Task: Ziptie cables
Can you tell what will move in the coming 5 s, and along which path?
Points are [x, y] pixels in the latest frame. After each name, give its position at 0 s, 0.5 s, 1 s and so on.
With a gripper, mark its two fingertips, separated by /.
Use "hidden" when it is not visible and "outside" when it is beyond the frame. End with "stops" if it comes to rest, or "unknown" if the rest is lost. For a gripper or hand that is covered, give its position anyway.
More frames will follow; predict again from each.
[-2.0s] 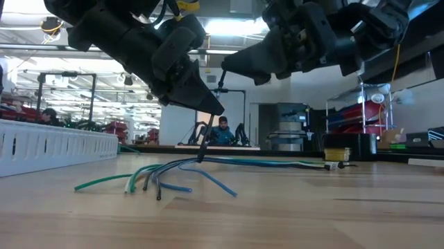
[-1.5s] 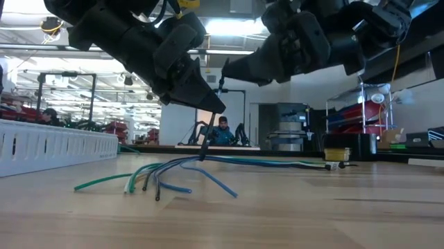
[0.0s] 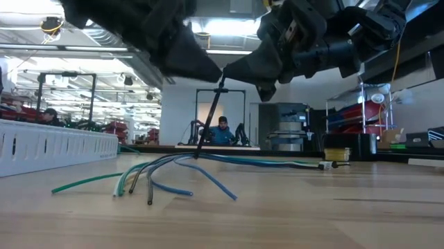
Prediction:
multicolored cable bundle: [191, 163] [187, 165] [179, 170] [179, 170] [179, 170] [179, 170] [180, 170] [183, 169] stops
black zip tie: [211, 114] [207, 119] [201, 129] [201, 142] [208, 165] stops
robot's left gripper: [218, 80]/[221, 77] [228, 82]/[229, 80] [221, 102]/[221, 102] [224, 92]/[224, 92] [224, 95]/[224, 95] [222, 132]/[229, 128] [226, 150]/[232, 148] [228, 152]/[235, 150] [228, 152]/[235, 150] [230, 145]/[236, 143] [228, 146]/[234, 144]
robot's right gripper: [224, 71]/[224, 71] [223, 69]/[223, 69] [228, 46]/[228, 46] [248, 100]/[246, 107] [246, 125]/[243, 130] [256, 154]/[251, 153] [244, 161]/[239, 159] [244, 158]/[242, 158] [239, 157]/[234, 156] [239, 144]/[235, 143] [239, 164]/[235, 161]

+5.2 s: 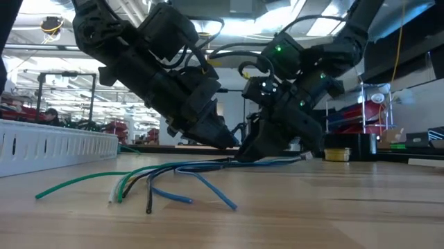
black zip tie: [210, 163] [210, 163] [208, 163] [207, 163] [204, 162] [200, 161] [202, 164] [198, 165] [191, 163] stops
robot's left gripper: [226, 147]/[232, 145] [225, 149]/[231, 147] [225, 149]/[231, 148] [223, 151]/[229, 150] [214, 161]/[220, 160] [214, 172]/[214, 172] [191, 181]/[191, 181] [205, 140]/[205, 140] [210, 130]/[211, 130] [206, 162]/[212, 162] [210, 165]/[211, 166]
robot's right gripper: [241, 162]/[237, 159] [244, 158]/[239, 158] [239, 155]/[234, 153] [234, 160]/[229, 157] [225, 163]/[222, 161] [223, 163]/[223, 163] [233, 173]/[233, 173] [237, 137]/[237, 137] [266, 136]/[263, 141] [282, 152]/[277, 157] [277, 148]/[272, 153]

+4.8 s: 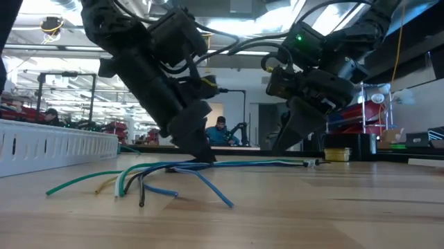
black zip tie: [191, 164] [190, 154] [198, 163] [198, 163] [197, 164] [194, 164] [193, 159] [193, 148] [181, 148] [162, 153] [157, 152]
robot's left gripper: [210, 167]/[211, 168] [231, 125]/[231, 125] [227, 103]/[227, 103] [222, 139]/[228, 139] [219, 161]/[224, 163] [208, 167]/[211, 169] [210, 158]/[210, 158] [222, 131]/[222, 131] [222, 122]/[222, 122] [217, 118]/[217, 118] [177, 99]/[177, 99]
robot's right gripper: [277, 148]/[272, 153] [270, 142]/[265, 148] [261, 114]/[257, 122] [266, 127]/[262, 133] [267, 132]/[264, 137] [267, 133]/[264, 138] [267, 131]/[263, 137] [237, 135]/[233, 141] [197, 127]/[195, 138] [172, 135]/[172, 136] [172, 139]/[172, 139]

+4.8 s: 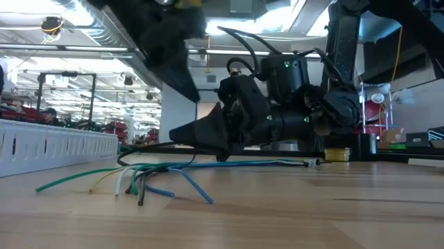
black zip tie: [154, 152] [161, 152] [165, 149] [166, 146] stops
robot's left gripper: [198, 99]/[198, 99] [173, 114]/[175, 109] [170, 129]/[172, 124] [178, 140]/[177, 138] [177, 144]/[177, 144] [176, 144]/[176, 144] [177, 143]/[177, 143] [177, 144]/[177, 144] [178, 143]/[178, 143] [180, 138]/[180, 138] [209, 116]/[208, 113]
robot's right gripper: [172, 137]/[172, 137] [177, 139]/[177, 139] [184, 126]/[184, 126] [185, 127]/[185, 127] [185, 124]/[186, 124] [246, 76]/[242, 82] [272, 114]/[268, 124] [223, 150]/[224, 145] [222, 147]/[223, 146] [227, 154]/[227, 154] [226, 153]/[226, 153]

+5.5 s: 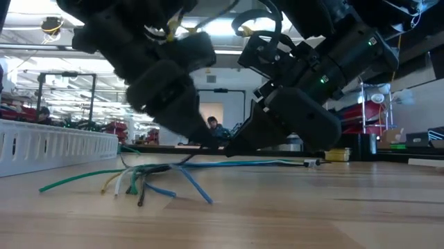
multicolored cable bundle: [177, 167] [172, 167] [171, 167] [171, 167] [171, 167] [171, 167] [167, 166] [166, 166] [179, 155] [180, 154] [179, 158]
black zip tie: [166, 150] [160, 146] [159, 145] [159, 145] [162, 145] [166, 149] [183, 153] [189, 158] [201, 142] stops
robot's left gripper: [216, 145]/[216, 148] [208, 150]/[208, 150] [210, 149]/[210, 149] [211, 148]/[211, 148] [212, 148]/[212, 148] [189, 157]/[189, 157] [180, 161]/[179, 161] [184, 159]/[183, 159] [202, 130]/[202, 130] [205, 128]/[205, 128] [200, 133]/[200, 133]
robot's right gripper: [226, 153]/[226, 153] [227, 154]/[227, 154] [259, 150]/[257, 146] [217, 154]/[219, 148] [216, 151]/[216, 151] [235, 134]/[235, 134] [262, 113]/[262, 113] [296, 112]/[296, 112] [268, 86]/[262, 94] [219, 137]/[223, 129] [221, 137]/[221, 137]

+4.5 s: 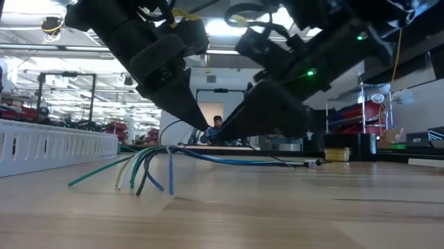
multicolored cable bundle: [180, 154] [179, 158] [169, 164] [169, 164] [169, 164] [169, 164] [166, 164] [149, 163] [134, 160] [147, 161] [165, 165]
black zip tie: [201, 141] [200, 143] [189, 147] [191, 145] [191, 145] [191, 145] [193, 145] [199, 143] [205, 152] [225, 158] [238, 149]
robot's left gripper: [205, 128]/[205, 128] [200, 133]/[200, 133] [179, 146]/[179, 146] [188, 140]/[188, 140] [189, 140]/[189, 140] [190, 139]/[189, 140] [185, 142]/[185, 142] [164, 151]/[164, 151] [124, 165]/[124, 165] [169, 147]/[169, 147] [192, 91]/[189, 86]
robot's right gripper: [219, 137]/[223, 129] [221, 137]/[221, 137] [253, 103]/[253, 103] [213, 130]/[213, 133] [202, 143]/[202, 144] [203, 147]/[203, 147] [214, 148]/[214, 148] [258, 127]/[258, 127] [291, 113]/[291, 113] [297, 115]/[296, 116] [294, 102]/[289, 110]

